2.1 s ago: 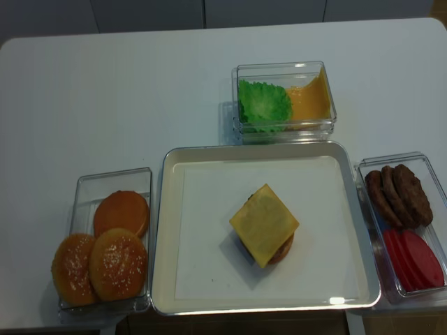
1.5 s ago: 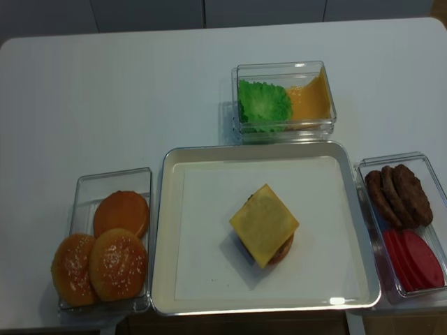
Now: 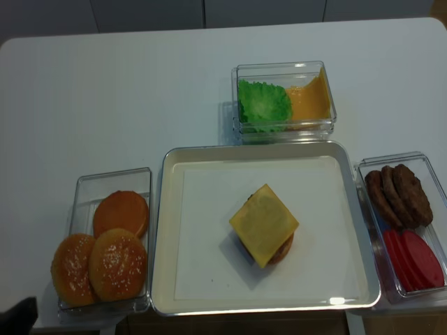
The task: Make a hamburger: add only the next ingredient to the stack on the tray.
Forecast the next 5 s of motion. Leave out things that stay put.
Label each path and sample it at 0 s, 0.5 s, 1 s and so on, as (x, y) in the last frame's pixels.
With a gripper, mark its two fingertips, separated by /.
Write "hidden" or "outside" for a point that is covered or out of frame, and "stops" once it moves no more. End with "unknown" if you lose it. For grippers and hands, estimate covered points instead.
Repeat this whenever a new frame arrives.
sesame top bun: (79, 270) (79, 270) (79, 270) (79, 270) (79, 270) (80, 270) (81, 271) (79, 264) (82, 262) (84, 261) (78, 244)
black robot gripper: (36, 306)/(28, 322) (48, 284)/(40, 299) (61, 261)/(52, 276) (71, 244)/(62, 258) (75, 251)/(64, 264) (80, 258)/(68, 268) (80, 260)/(68, 270) (77, 253)/(66, 265) (81, 251)/(71, 261) (85, 250)/(75, 258) (78, 232)/(69, 241)

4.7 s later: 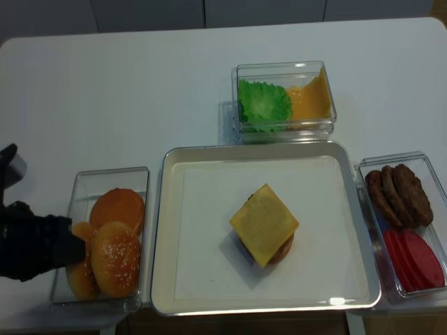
sesame top bun: (84, 261) (74, 230) (95, 199) (158, 201) (227, 212) (260, 204) (278, 194) (283, 209) (280, 210) (272, 205) (273, 203)
sesame top bun: (116, 260) (114, 258) (110, 264) stops
black robot gripper: (85, 250)/(75, 258) (73, 219)/(64, 227) (92, 187)/(82, 197) (158, 190)/(147, 198) (228, 201)/(217, 209) (259, 192)/(249, 201) (275, 180)/(266, 192) (280, 193)/(270, 205) (276, 193)/(266, 206) (268, 189)/(259, 201) (269, 186)/(259, 198)

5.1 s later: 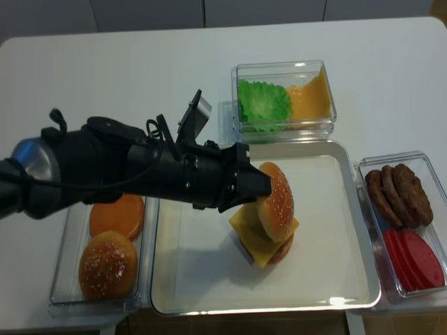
sesame top bun: (275, 202) (274, 207) (274, 209) (270, 211) (264, 213) (262, 216) (263, 217) (267, 221) stops
black robot gripper: (270, 185)/(261, 198) (270, 192)/(260, 204) (270, 193)/(260, 205) (271, 194)/(258, 209) (265, 193)/(253, 210) (262, 201)/(250, 216) (262, 203)/(250, 218) (267, 212)/(254, 224) (265, 214)/(250, 226) (250, 204)/(233, 217) (210, 179)/(195, 192)

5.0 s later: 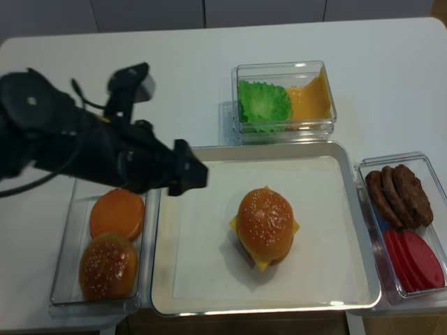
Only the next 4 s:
black robot gripper: (207, 177)/(192, 190) (120, 199)/(107, 212) (62, 259)/(51, 274) outside outside outside outside outside outside

